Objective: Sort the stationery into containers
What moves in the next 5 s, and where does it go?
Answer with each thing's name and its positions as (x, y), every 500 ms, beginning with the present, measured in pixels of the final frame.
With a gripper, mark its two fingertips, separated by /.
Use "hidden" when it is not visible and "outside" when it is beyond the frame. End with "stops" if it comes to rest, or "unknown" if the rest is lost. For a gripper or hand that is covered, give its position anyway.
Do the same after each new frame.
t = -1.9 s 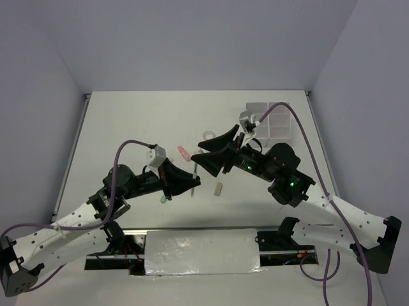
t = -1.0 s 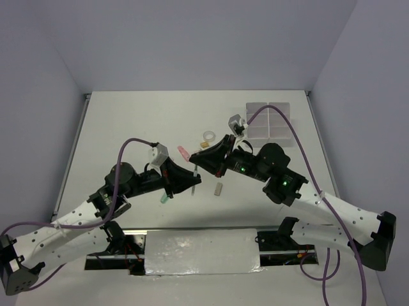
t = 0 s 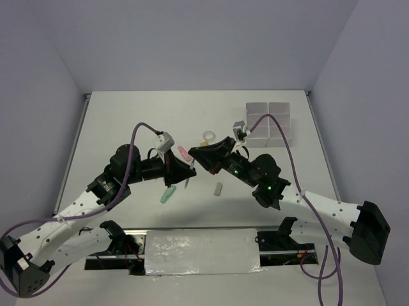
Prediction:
thin grey-green pen: (191, 169) (192, 163) (212, 139) hidden hidden hidden (249, 110) stops
robot's left gripper: (195, 169)/(195, 170) (195, 165)/(196, 166) (184, 149)/(200, 162) (147, 156)/(170, 159) (146, 160)/(168, 164) (148, 161)/(170, 166) (145, 163)/(168, 165) (138, 161)/(162, 162) (139, 166)/(163, 168) stops
robot's right gripper: (188, 152)/(188, 152) (186, 159)/(189, 155) (199, 145)/(199, 145) (259, 102)/(260, 102) (259, 90)/(259, 90) (251, 97)/(261, 99) (242, 88)/(258, 89) (208, 166)/(227, 163) (215, 189)/(228, 189) (212, 188)/(221, 188) (219, 176)/(220, 176)

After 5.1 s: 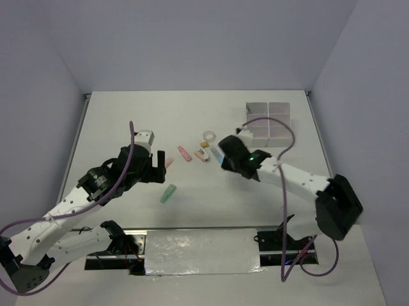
robot's left gripper: (142, 167)/(165, 170) (140, 166)/(163, 169) (140, 166)/(163, 169) (141, 166)/(164, 170) (143, 166)/(165, 170) (143, 166)/(166, 170) (152, 170)/(174, 172) (161, 151)/(184, 149) (128, 159)/(153, 158) (128, 163)/(153, 163) (130, 162)/(154, 163)
robot's right gripper: (226, 163)/(227, 163) (262, 112)/(262, 113) (262, 115)/(262, 116) (260, 120)/(261, 122) (257, 116)/(261, 124) (254, 110)/(260, 121) (244, 97)/(255, 104) (213, 139)/(229, 138) (199, 144)/(212, 140) (197, 148)/(209, 143) (199, 144)/(204, 143)

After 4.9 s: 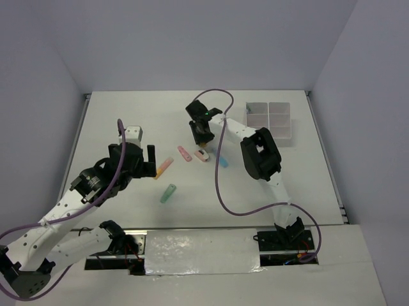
small yellow eraser: (203, 144) hidden hidden (257, 118) (255, 118) hidden hidden hidden hidden hidden hidden
pink mini stapler: (201, 155) (201, 155) (201, 155) (201, 155) (201, 155) (201, 155) (201, 155) (201, 155) (201, 155) (201, 155) (201, 164)
robot's left gripper: (130, 162)/(154, 163) (130, 162)/(155, 163) (131, 162)/(155, 163) (132, 162)/(156, 164) (132, 162)/(156, 164) (132, 162)/(156, 164) (157, 142)/(179, 139) (194, 124)/(209, 122) (197, 132)/(209, 131) (202, 135)/(202, 135) (199, 133)/(199, 133)
robot's right gripper: (199, 144)/(204, 143) (205, 118)/(210, 117) (252, 113)/(258, 113) (254, 116)/(261, 115) (251, 117)/(263, 117) (236, 114)/(248, 113) (228, 137)/(238, 136) (246, 141)/(257, 141) (241, 149)/(252, 149) (238, 149)/(249, 149) (223, 146)/(236, 147)

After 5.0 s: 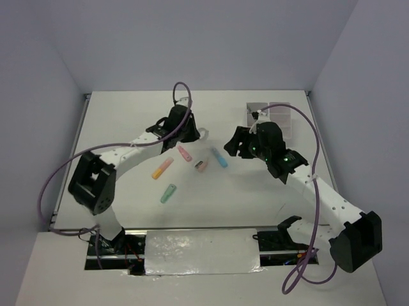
clear tape roll: (203, 134) (210, 136) (211, 138) (235, 133) (254, 133) (258, 134) hidden hidden hidden hidden hidden
robot's left gripper: (198, 135)/(198, 135) (207, 138)/(207, 138) (210, 139)/(210, 139) (183, 137)/(203, 135) (137, 149)/(159, 144) (127, 165)/(150, 165) (127, 165)/(150, 166) (129, 166)/(153, 165) (144, 167)/(164, 164) (151, 167)/(169, 166) (154, 172)/(164, 171)
robot's right gripper: (225, 146)/(237, 147) (209, 141)/(221, 142) (210, 137)/(216, 138) (220, 133)/(223, 134) (263, 133)/(264, 136) (264, 130)/(265, 133) (259, 124)/(262, 133) (248, 117)/(258, 129) (215, 141)/(230, 139) (218, 157)/(231, 153) (216, 159)/(228, 154)

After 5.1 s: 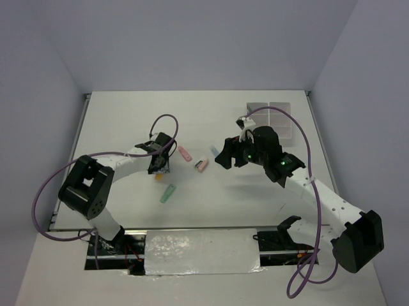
orange highlighter: (162, 168) (169, 166) (188, 162) (197, 163) (209, 164) (217, 157) (223, 149) (214, 150) (204, 152) (198, 154) (199, 159)
robot's left gripper: (155, 172)/(164, 171) (161, 168)/(167, 167) (186, 164)/(191, 165) (192, 166)/(197, 167) (185, 158)/(201, 164) (205, 163)/(214, 166) (212, 157)/(215, 160) (215, 157)/(216, 158) (203, 153)/(206, 153) (192, 161)/(196, 158) (191, 163)/(196, 159)
robot's right gripper: (215, 159)/(228, 154) (210, 159)/(221, 157) (195, 155)/(204, 157) (195, 154)/(197, 155) (209, 154)/(210, 155) (227, 144)/(227, 146) (228, 141)/(228, 142) (227, 141)/(227, 141) (217, 155)/(227, 149) (192, 165)/(206, 146) (195, 164)/(206, 146)

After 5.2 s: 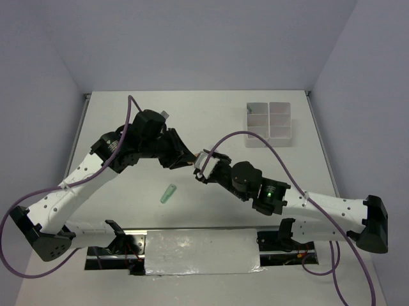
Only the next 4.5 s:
orange highlighter: (199, 161) (200, 160) (203, 159) (219, 148) (251, 117) hidden hidden hidden hidden hidden
robot's left gripper: (192, 163)/(196, 159) (192, 160)/(197, 156) (185, 148)/(199, 135) (150, 132)/(170, 121) (123, 158)/(147, 155) (126, 161)/(149, 161) (131, 161)/(153, 162) stops
robot's right gripper: (197, 160)/(203, 150) (196, 156)/(197, 154) (199, 158)/(200, 156) (217, 145)/(220, 143) (241, 122)/(244, 122) (278, 103)/(280, 105) (287, 102)/(289, 103) (284, 104)/(286, 106) stops

